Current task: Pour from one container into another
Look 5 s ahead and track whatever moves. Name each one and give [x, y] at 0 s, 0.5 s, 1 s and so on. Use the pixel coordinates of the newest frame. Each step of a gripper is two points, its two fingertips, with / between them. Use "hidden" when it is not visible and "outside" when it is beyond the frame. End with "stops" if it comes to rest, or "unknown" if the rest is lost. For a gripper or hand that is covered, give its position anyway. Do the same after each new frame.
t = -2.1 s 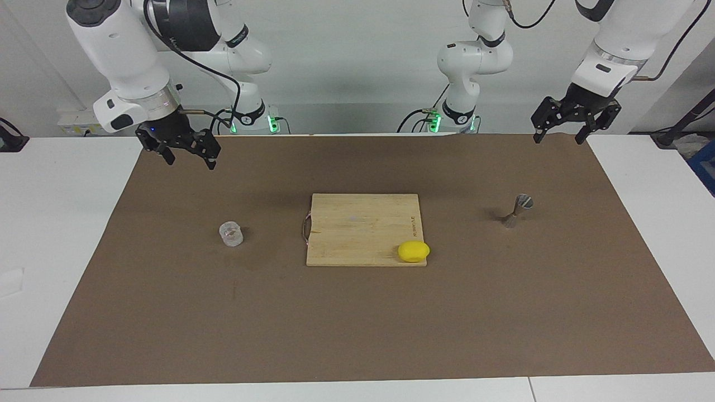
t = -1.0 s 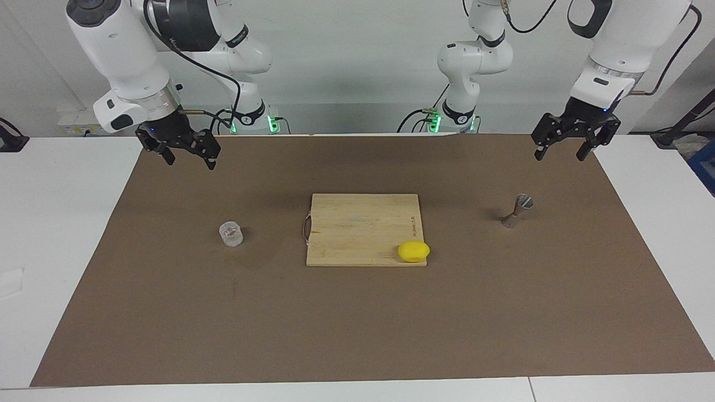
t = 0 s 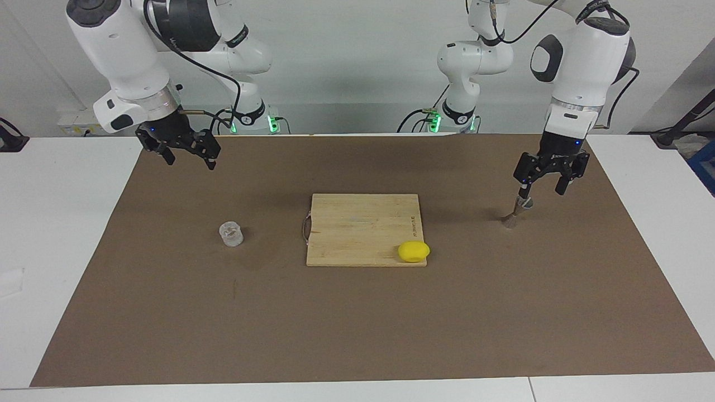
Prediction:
robot's left gripper: [526, 196]/[560, 192] [493, 176]/[527, 173] [531, 170]/[562, 174] [548, 169]/[574, 189] [542, 174]/[561, 203] [544, 178]/[561, 204] [526, 183]/[541, 208] [506, 187]/[521, 213] [507, 189]/[521, 212] [509, 199]/[513, 205] [510, 200]/[514, 206]

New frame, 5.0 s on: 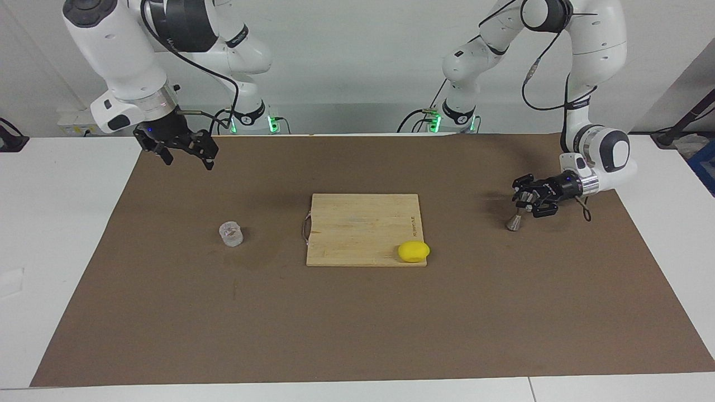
metal jigger: [520, 213] [503, 211] [478, 209] [444, 210] [405, 211] [363, 209] [347, 208] [350, 212] [352, 213] stops
robot's left gripper: [510, 200]/[514, 206] [495, 199]/[498, 206] [472, 197]/[474, 204] [434, 200]/[435, 208] [393, 200]/[395, 207] [343, 201]/[345, 208] [331, 203]/[333, 209] [330, 206]/[332, 212] [333, 209]/[336, 215] [349, 205]/[361, 229] [369, 196]/[384, 223]
robot's right gripper: [172, 162]/[210, 167] [175, 161]/[212, 167] [175, 161]/[212, 167] [174, 161]/[211, 167] [176, 164]/[207, 176] [175, 178]/[191, 200] [194, 204]/[203, 229] [209, 209]/[210, 237] [210, 212]/[208, 239] [209, 217]/[210, 243] [217, 220]/[218, 246]

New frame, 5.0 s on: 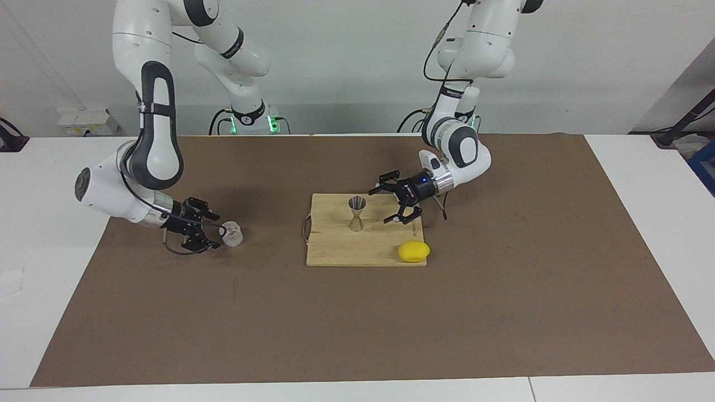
small clear cup: [231, 233] [231, 233] [231, 232] [232, 230] [258, 225] [294, 218] [315, 215] [326, 214] [334, 213] [337, 212] [340, 211]
robot's left gripper: [370, 196]/[384, 222] [395, 195]/[407, 221] [447, 190]/[456, 214] [523, 174]/[532, 197] [563, 157]/[576, 184] [546, 151]/[572, 169] [520, 156]/[551, 162] [536, 172]/[572, 175] [512, 183]/[544, 178] [522, 182]/[556, 179] [534, 176]/[567, 171]
robot's right gripper: [218, 220]/[218, 246] [228, 219]/[229, 244] [232, 224]/[233, 241] [230, 225]/[230, 239] [258, 218]/[258, 233] [294, 212]/[294, 228] [315, 210]/[315, 226] [326, 208]/[327, 222] [334, 205]/[339, 218] [335, 204]/[341, 217] [337, 204]/[345, 216]

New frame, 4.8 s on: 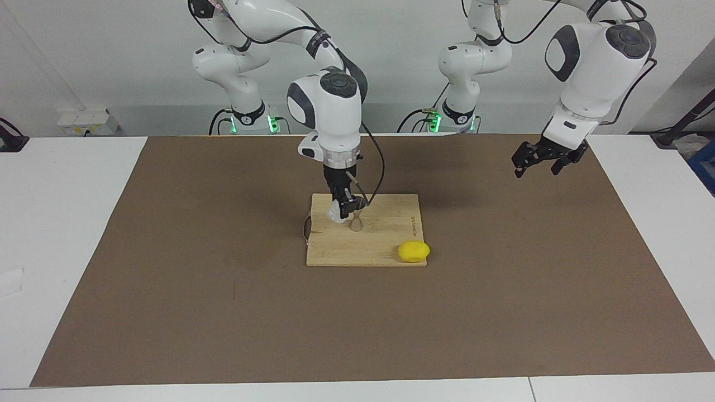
small clear cup: [338, 211] [342, 210] [341, 210] [340, 210] [340, 210] [342, 209] [339, 211] [330, 216] [293, 223] [260, 226] [258, 224]
robot's left gripper: [520, 175]/[554, 172] [561, 174]/[591, 167] [558, 176]/[589, 169] [546, 178]/[576, 170] [537, 175]/[567, 167] [535, 174]/[565, 166] [535, 174]/[565, 166] [539, 174]/[569, 166] [541, 176]/[572, 167] stops
robot's right gripper: [337, 204]/[344, 217] [338, 204]/[346, 216] [339, 203]/[347, 215] [339, 204]/[347, 215] [337, 205]/[345, 216] [340, 203]/[348, 215] [341, 203]/[345, 216] [327, 210]/[328, 225] [294, 217]/[293, 233] [261, 219]/[259, 234] [260, 218]/[258, 233]

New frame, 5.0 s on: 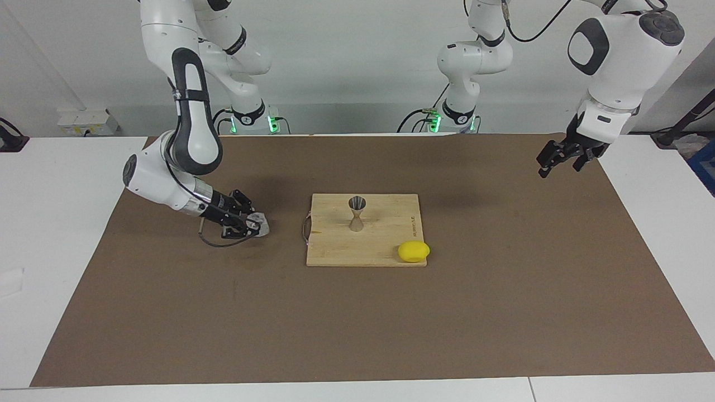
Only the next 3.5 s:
robot's left gripper: [545, 175]/[576, 168] [541, 175]/[574, 169] [536, 175]/[569, 170] [536, 175]/[569, 170] [529, 174]/[563, 171] stops
robot's right gripper: [260, 219]/[257, 233] [260, 217]/[257, 235] [253, 209]/[248, 235] [238, 198]/[241, 222] [233, 197]/[258, 209] [203, 172]/[237, 179] [174, 145]/[211, 154] [172, 147]/[210, 153]

